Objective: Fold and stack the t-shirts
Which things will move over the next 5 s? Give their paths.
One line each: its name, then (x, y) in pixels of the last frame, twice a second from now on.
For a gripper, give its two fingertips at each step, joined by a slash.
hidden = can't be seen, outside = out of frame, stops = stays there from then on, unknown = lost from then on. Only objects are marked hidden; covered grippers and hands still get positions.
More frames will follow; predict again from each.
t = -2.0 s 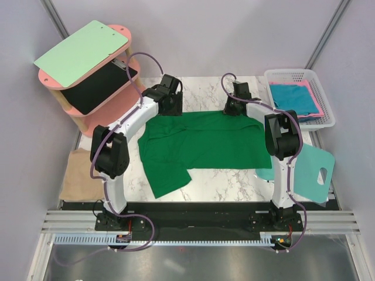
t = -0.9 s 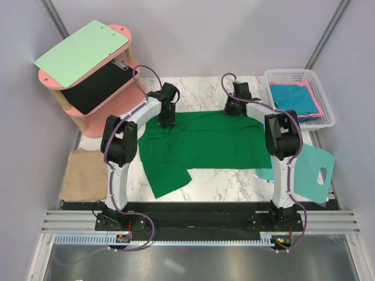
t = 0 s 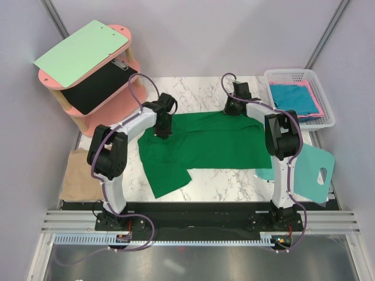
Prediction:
green t-shirt: (199, 146) (199, 147) (199, 147) (199, 147) (199, 147) (199, 147) (201, 148) (201, 148) (200, 146) (197, 136) (196, 134)
robot's left gripper: (166, 138)/(166, 138) (164, 139)/(182, 141) (174, 134)/(174, 134) (175, 139)/(175, 139) (181, 147)/(181, 147) (171, 129)/(171, 129) (165, 128)/(165, 128) (162, 127)/(162, 127) (159, 125)/(159, 125) (154, 121)/(154, 121) (151, 121)/(165, 119)
robot's right gripper: (224, 113)/(224, 113) (224, 113)/(224, 113) (224, 113)/(224, 113) (224, 113)/(224, 113) (224, 113)/(224, 113) (225, 114)/(225, 114) (230, 119)/(232, 119) (235, 120)/(237, 121) (245, 122)/(245, 122) (240, 106)/(240, 106) (240, 104)/(251, 107)

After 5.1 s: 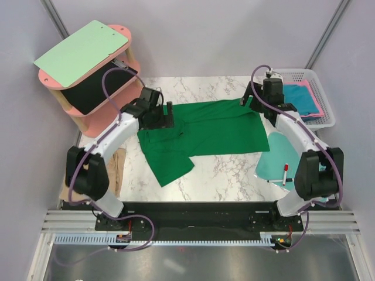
green t-shirt: (196, 134) (196, 133) (196, 133) (196, 133) (197, 133) (197, 129) (197, 124) (199, 122) stops
robot's left gripper: (154, 128)/(173, 125) (151, 169)/(168, 163) (151, 174)/(168, 167) (158, 179)/(172, 174) (170, 179)/(170, 179) (169, 158)/(169, 158) (160, 132)/(160, 132) (154, 121)/(154, 121) (150, 112)/(150, 112) (144, 111)/(159, 103) (145, 116)/(162, 109)
robot's right gripper: (242, 101)/(259, 107) (262, 141)/(275, 151) (261, 142)/(272, 151) (263, 142)/(263, 142) (260, 141)/(260, 141) (260, 134)/(260, 134) (260, 118)/(260, 118) (258, 114)/(258, 114) (257, 110)/(257, 110) (250, 97)/(261, 107) (246, 108)/(246, 108)

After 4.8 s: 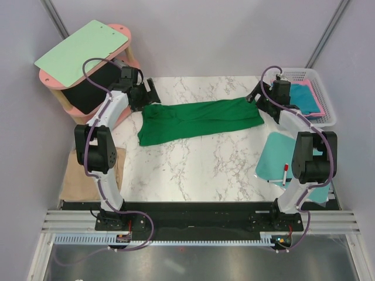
green t-shirt: (199, 121) (199, 121) (199, 121) (199, 121) (199, 121) (198, 121) (198, 122) (199, 131) (198, 140) stops
robot's left gripper: (144, 109)/(160, 102) (153, 125)/(170, 120) (156, 133)/(173, 129) (155, 134)/(172, 130) (154, 135)/(171, 131) (161, 134)/(161, 134) (160, 135)/(160, 135) (163, 120)/(163, 120) (172, 115)/(172, 115) (180, 126)/(180, 126) (202, 163)/(202, 163)
robot's right gripper: (246, 98)/(260, 106) (248, 117)/(248, 117) (248, 120)/(248, 120) (249, 110)/(249, 110) (247, 103)/(247, 103) (238, 113)/(238, 113) (239, 121)/(239, 121) (226, 152)/(226, 152) (204, 164)/(204, 164) (187, 104)/(187, 104) (188, 109)/(188, 109)

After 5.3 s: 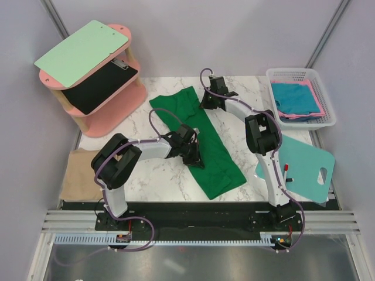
green t-shirt: (198, 141) (198, 137) stops
robot's left gripper: (204, 167)/(204, 167) (186, 166)/(186, 166) (179, 161)/(185, 160) (176, 181)/(188, 182) (178, 187)/(189, 188) (180, 185)/(188, 186) (179, 184)/(181, 184) (167, 185)/(181, 184) (169, 179)/(188, 178) (166, 179)/(181, 175) (177, 179)/(181, 178)
robot's right gripper: (201, 107)/(201, 107) (212, 104)/(212, 104) (219, 103)/(219, 103) (219, 116)/(219, 116) (213, 147)/(213, 147) (212, 146)/(212, 146) (210, 146)/(210, 146) (208, 146)/(208, 146) (211, 149)/(218, 149) (220, 175)/(229, 176) (214, 181)/(221, 184)

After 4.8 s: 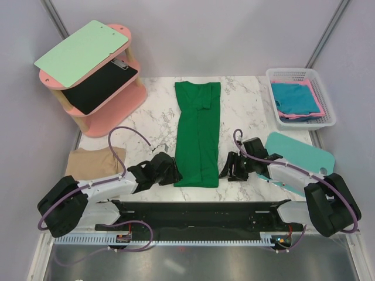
green t-shirt: (197, 134) (197, 134) (199, 134) (198, 122) (198, 117) (199, 116) (199, 116) (199, 116) (200, 130) (200, 128) (201, 122)
robot's left gripper: (173, 178)/(182, 176) (179, 179)/(179, 179) (180, 175)/(180, 175) (181, 149)/(181, 149) (182, 129)/(182, 129) (173, 125)/(190, 120) (171, 147)/(182, 144) (180, 149)/(182, 148) (187, 161)/(187, 161) (184, 154)/(184, 154) (183, 121)/(183, 121)
robot's right gripper: (219, 177)/(227, 180) (215, 185)/(215, 185) (219, 183)/(219, 183) (215, 145)/(215, 145) (215, 125)/(215, 125) (211, 115)/(225, 120) (217, 135)/(230, 140) (217, 145)/(222, 147) (218, 162)/(218, 162) (222, 157)/(222, 157) (222, 119)/(222, 119)

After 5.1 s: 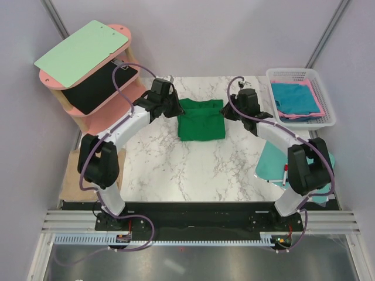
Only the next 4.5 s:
folded tan t-shirt: (93, 174) (93, 174) (93, 174) (93, 174) (93, 174) (95, 173) (116, 160) (137, 146) stops
robot's left gripper: (184, 113)/(184, 113) (176, 102)/(187, 98) (168, 120)/(183, 114) (135, 148)/(153, 144) (107, 156)/(125, 151) (115, 160)/(116, 160) (139, 147)/(139, 147) (157, 126)/(174, 123) (176, 116)/(192, 111) (178, 120)/(193, 115)
robot's right gripper: (221, 111)/(221, 111) (215, 96)/(219, 98) (216, 98)/(231, 103) (201, 129)/(216, 130) (199, 139)/(213, 140) (198, 139)/(211, 140) (199, 138)/(212, 140) (203, 137)/(217, 139) (209, 135)/(223, 138) (215, 127)/(229, 130)

